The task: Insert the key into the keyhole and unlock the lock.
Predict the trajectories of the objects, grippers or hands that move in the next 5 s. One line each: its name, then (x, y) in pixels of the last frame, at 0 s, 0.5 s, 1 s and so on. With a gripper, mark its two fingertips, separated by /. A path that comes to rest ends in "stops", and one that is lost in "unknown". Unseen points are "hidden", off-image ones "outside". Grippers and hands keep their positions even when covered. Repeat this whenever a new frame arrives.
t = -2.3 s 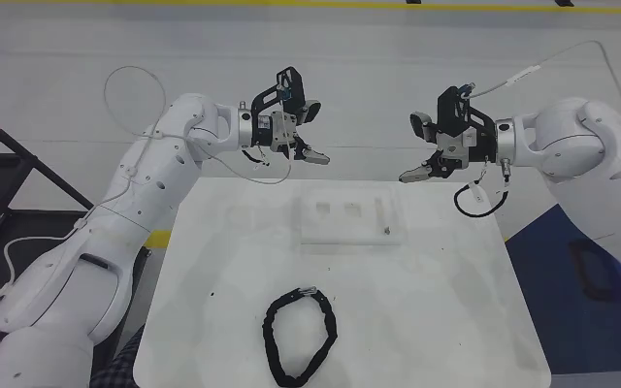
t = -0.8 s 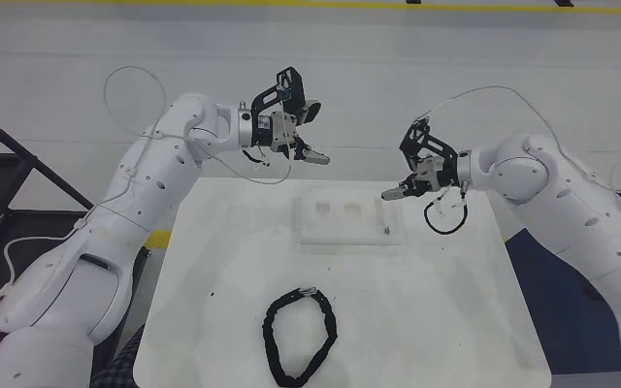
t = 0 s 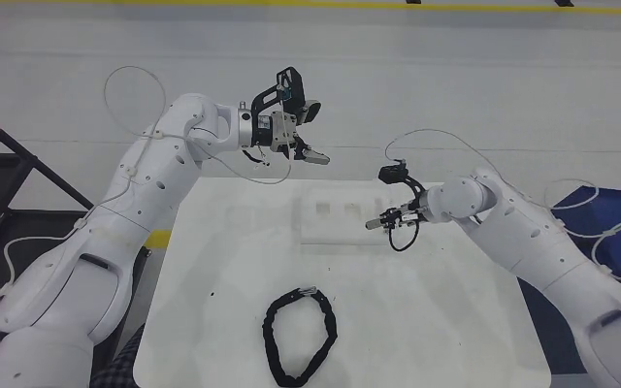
small silver key: (386, 231) (386, 231) (386, 231) (386, 231) (386, 231) (386, 231) (385, 226) (384, 220) (383, 215) (398, 210) (405, 210)
robot's right gripper: (364, 225)/(401, 216) (361, 228)/(402, 223) (362, 228)/(402, 223) (360, 237)/(404, 230) (370, 234)/(395, 233) (376, 232)/(392, 232) (382, 234)/(385, 234) (383, 227)/(384, 227) (379, 217)/(380, 217) (399, 214)/(399, 214) (407, 212)/(407, 212)

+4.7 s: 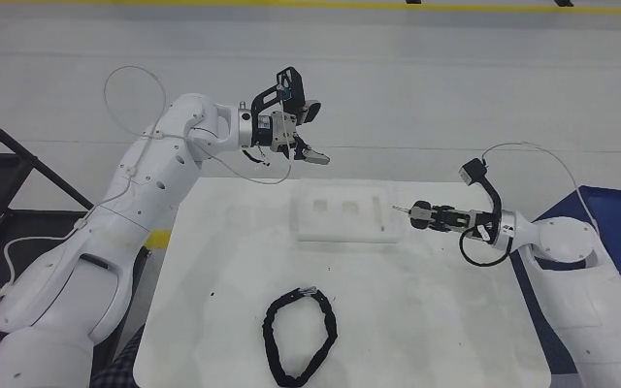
robot's left gripper: (316, 106)/(328, 162) (316, 114)/(327, 170) (323, 166)/(327, 219) (325, 220)/(314, 275) (325, 219)/(314, 274) (329, 218)/(319, 274) (315, 233)/(308, 292) (307, 249)/(301, 306) (305, 259)/(295, 314) (308, 261)/(297, 314) (310, 258)/(302, 313)

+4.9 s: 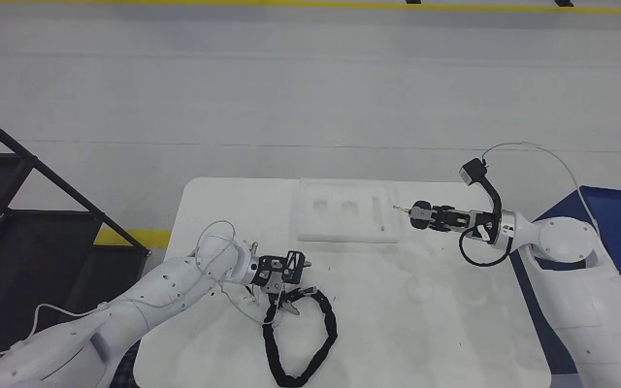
small silver key: (405, 210) (405, 210) (405, 210) (405, 210) (404, 210) (391, 237) (395, 237) (398, 238) (404, 253) (402, 255) (401, 250)
black chain lock: (300, 336) (300, 336) (300, 336) (301, 335) (310, 317) (329, 288) (339, 280) (345, 275) (355, 272) (369, 264) (369, 262)
robot's left gripper: (308, 260)/(298, 314) (303, 263)/(303, 318) (307, 266)/(308, 314) (311, 286)/(311, 288) (330, 269)/(330, 271) (348, 250)/(348, 252) (359, 247)/(359, 249) (359, 247)/(359, 249) (373, 247)/(373, 249) (385, 244)/(385, 246) (387, 241)/(387, 243)
robot's right gripper: (407, 212)/(407, 212) (407, 212)/(407, 212) (407, 212)/(407, 212) (407, 212)/(407, 212) (406, 212)/(406, 212) (390, 238)/(391, 238) (398, 240)/(398, 240) (398, 240)/(398, 240) (403, 255)/(403, 255) (400, 258)/(401, 258) (399, 252)/(399, 252)

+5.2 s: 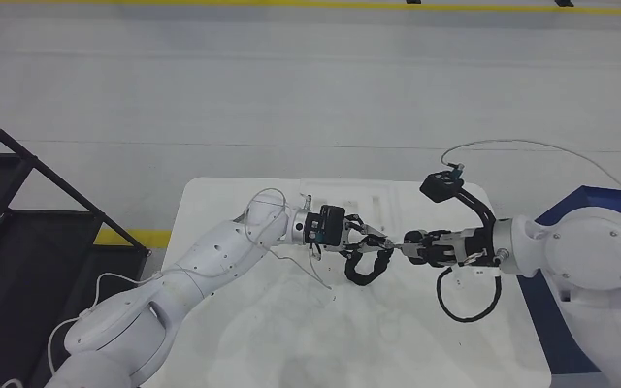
small silver key: (401, 247) (402, 244) (400, 243) (400, 241) (398, 243) (396, 244) (394, 244) (391, 242) (390, 237) (394, 226) (393, 219)
robot's left gripper: (387, 240)/(387, 242) (385, 238)/(385, 240) (385, 236)/(384, 238) (383, 234)/(383, 236) (383, 234)/(383, 236) (384, 235)/(384, 237) (386, 236)/(386, 238) (386, 237)/(386, 239) (382, 240)/(382, 242) (377, 228)/(377, 230) (378, 228)/(378, 230)
robot's right gripper: (399, 250)/(399, 249) (400, 246)/(401, 246) (397, 245)/(398, 245) (398, 245)/(399, 244) (396, 251)/(397, 250) (395, 249)/(395, 249) (392, 247)/(393, 247) (389, 245)/(390, 245) (376, 244)/(403, 236) (401, 265)/(424, 211) (403, 268)/(419, 213)

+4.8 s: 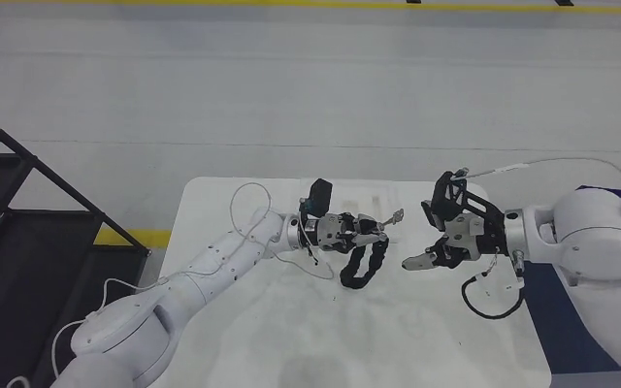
small silver key: (393, 219) (392, 219) (391, 221) (389, 225) (388, 229) (388, 232) (383, 240) (370, 254) (362, 283) (362, 313) (364, 314)
black chain lock: (365, 255) (364, 256) (363, 257) (362, 258) (361, 259) (361, 260) (360, 265) (358, 275) (356, 285) (355, 291) (355, 292)
robot's left gripper: (380, 229)/(380, 231) (378, 232)/(377, 234) (378, 229)/(378, 230) (379, 229)/(379, 231) (378, 236)/(378, 238) (379, 242)/(379, 243) (379, 241)/(379, 243) (370, 246)/(370, 248) (346, 267)/(346, 270) (352, 218)/(348, 270) (324, 125)/(328, 185)
robot's right gripper: (403, 269)/(418, 213) (398, 272)/(411, 206) (395, 282)/(399, 206) (391, 288)/(390, 213) (398, 272)/(393, 200) (384, 238)/(384, 237) (383, 235)/(383, 234) (386, 245)/(389, 232) (405, 261)/(415, 214) (407, 254)/(412, 205) (413, 197)/(419, 143)

